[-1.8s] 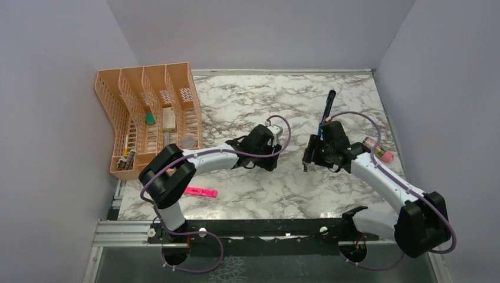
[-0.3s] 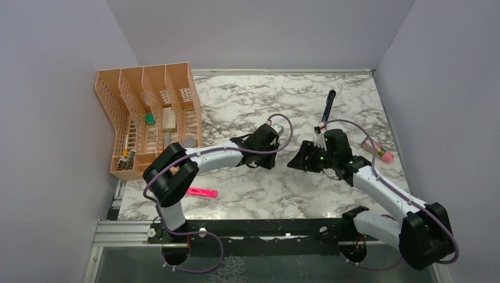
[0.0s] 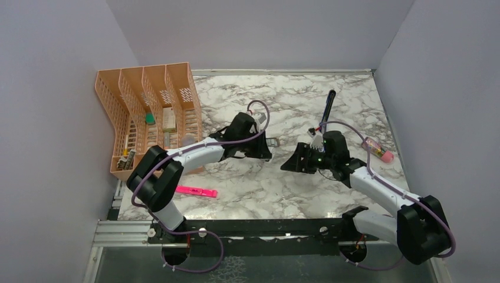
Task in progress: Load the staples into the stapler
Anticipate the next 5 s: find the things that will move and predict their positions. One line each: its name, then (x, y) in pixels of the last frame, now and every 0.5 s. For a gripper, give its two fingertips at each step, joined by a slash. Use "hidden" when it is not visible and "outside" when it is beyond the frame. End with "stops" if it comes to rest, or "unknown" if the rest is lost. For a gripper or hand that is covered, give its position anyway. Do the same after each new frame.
small white stapler: (267, 159) (268, 160) (269, 161) (270, 161) (268, 162) (265, 163) (261, 167) (255, 173) (252, 175) (249, 180) (249, 182)
robot's left gripper: (268, 156)/(272, 156) (273, 158)/(276, 158) (270, 160)/(273, 159) (268, 160)/(271, 159) (266, 163)/(269, 163) (265, 164)/(268, 163) (264, 164)/(267, 163) (259, 176)/(262, 175) (256, 179)/(259, 178) (253, 184)/(256, 183) (250, 187)/(253, 186)
robot's right gripper: (282, 167)/(291, 168) (272, 165)/(280, 166) (271, 163)/(277, 164) (279, 166)/(283, 167) (276, 170)/(284, 169) (267, 172)/(275, 170) (269, 169)/(274, 168) (272, 171)/(275, 170) (270, 177)/(277, 174) (262, 184)/(269, 179) (261, 183)/(263, 181)

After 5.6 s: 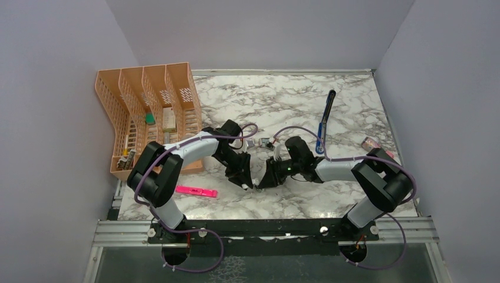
small white stapler: (248, 184) (255, 188) (252, 192) (250, 190) (248, 188) (244, 181) (242, 175) (244, 172) stops
robot's left gripper: (249, 188)/(253, 187) (245, 184)/(252, 182) (235, 167)/(249, 165) (238, 177)/(252, 174) (241, 173)/(244, 172) (237, 168)/(241, 167) (239, 160)/(243, 160) (242, 157)/(246, 157) (242, 157)/(248, 157) (236, 150)/(253, 149) (220, 137)/(238, 136)
robot's right gripper: (258, 187)/(260, 185) (259, 191)/(260, 191) (258, 195)/(259, 195) (252, 191)/(252, 191) (251, 190)/(252, 190) (249, 185)/(253, 186) (261, 154)/(268, 154) (271, 152)/(280, 153) (272, 153)/(281, 154) (274, 142)/(279, 143) (269, 137)/(275, 137)

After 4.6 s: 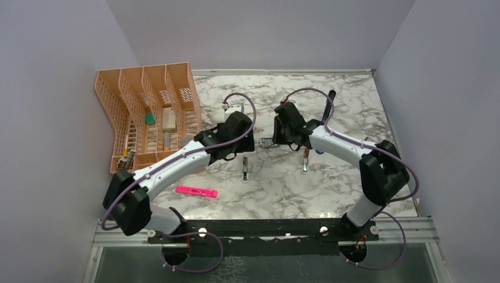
robot's left gripper: (235, 145)/(251, 144) (218, 139)/(235, 138) (215, 138)/(232, 137) (214, 140)/(231, 138) (214, 141)/(231, 139) (215, 142)/(232, 140) stops
robot's right gripper: (273, 140)/(278, 140) (269, 138)/(275, 138) (270, 140)/(275, 140) (270, 139)/(274, 139) (271, 139)/(273, 139) (276, 147)/(278, 146) (275, 166)/(281, 165) (274, 168)/(280, 167) (273, 169)/(278, 168) (274, 169)/(277, 169) (276, 164)/(279, 164)

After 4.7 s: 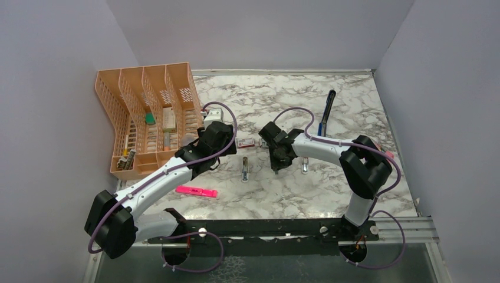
robot's right gripper: (274, 169)/(277, 168) (280, 149)/(283, 149) (316, 127)/(319, 128) (327, 126)/(329, 126) (323, 130)/(326, 130) (323, 129)/(326, 130) (323, 130)/(326, 130) (323, 131)/(325, 131) (320, 130)/(326, 131) (298, 135)/(305, 135) (295, 139)/(307, 139)

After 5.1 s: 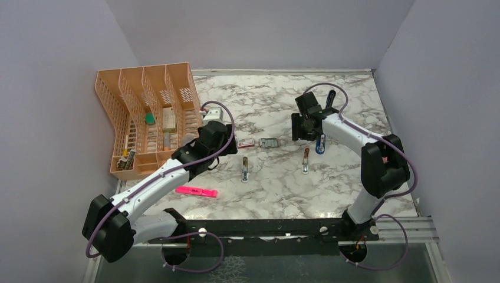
robot's right gripper: (294, 139)/(306, 139) (274, 137)/(283, 135) (265, 142)/(272, 140) (266, 144)/(271, 144) (267, 144)/(270, 143) (271, 158)/(274, 157) (270, 173)/(276, 171) (271, 172)/(274, 172) (279, 167)/(282, 166) (304, 160)/(308, 160) (305, 161)/(308, 161)

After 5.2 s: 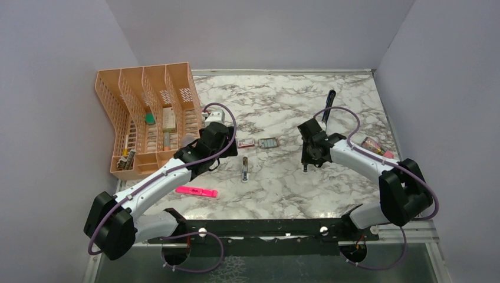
robot's right gripper: (305, 161)/(308, 161) (305, 161)/(308, 162) (304, 163)/(307, 163) (301, 164)/(308, 164) (301, 160)/(307, 161) (300, 159)/(306, 159) (300, 161)/(306, 161) (295, 146)/(300, 146) (270, 144)/(275, 144) (263, 140)/(266, 140) (260, 138)/(264, 138)

